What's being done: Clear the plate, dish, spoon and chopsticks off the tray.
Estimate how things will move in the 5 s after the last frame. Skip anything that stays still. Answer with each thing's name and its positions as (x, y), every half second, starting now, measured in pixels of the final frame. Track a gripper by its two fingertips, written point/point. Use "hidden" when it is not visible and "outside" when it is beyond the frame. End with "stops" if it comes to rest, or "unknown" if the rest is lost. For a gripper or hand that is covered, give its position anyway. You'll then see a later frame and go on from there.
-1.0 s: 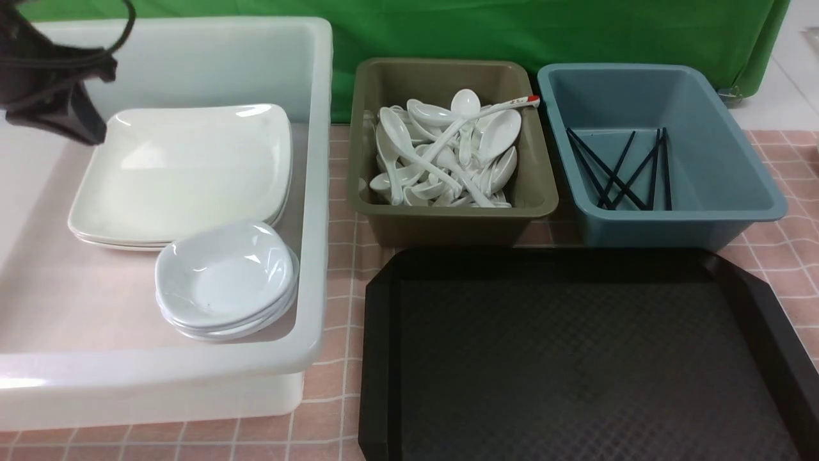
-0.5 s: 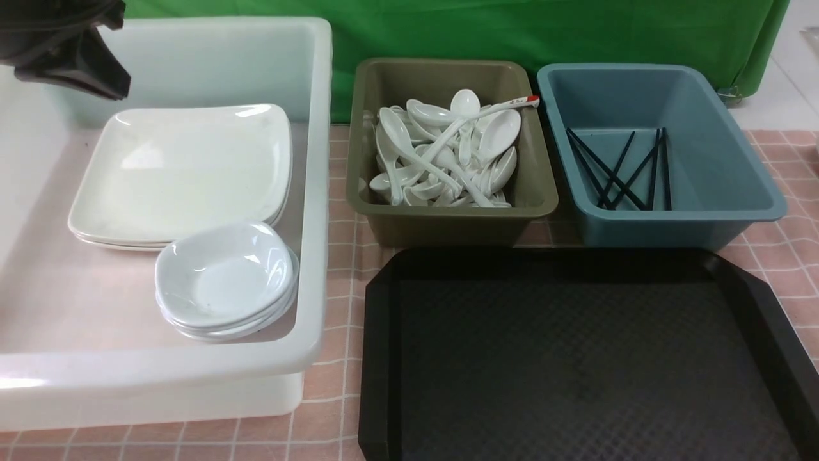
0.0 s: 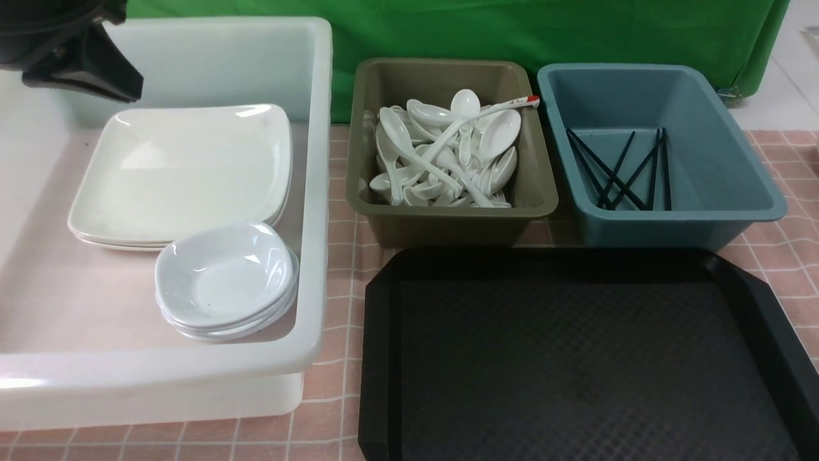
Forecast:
robot's left gripper: (133, 91)/(133, 91) (103, 100)/(103, 100) (85, 118)/(85, 118) (111, 156)/(111, 156) (132, 358)/(132, 358) (10, 284)/(11, 284) outside (7, 389)/(8, 389) (20, 407)/(21, 407) (2, 406)/(6, 406) outside/(2, 406)

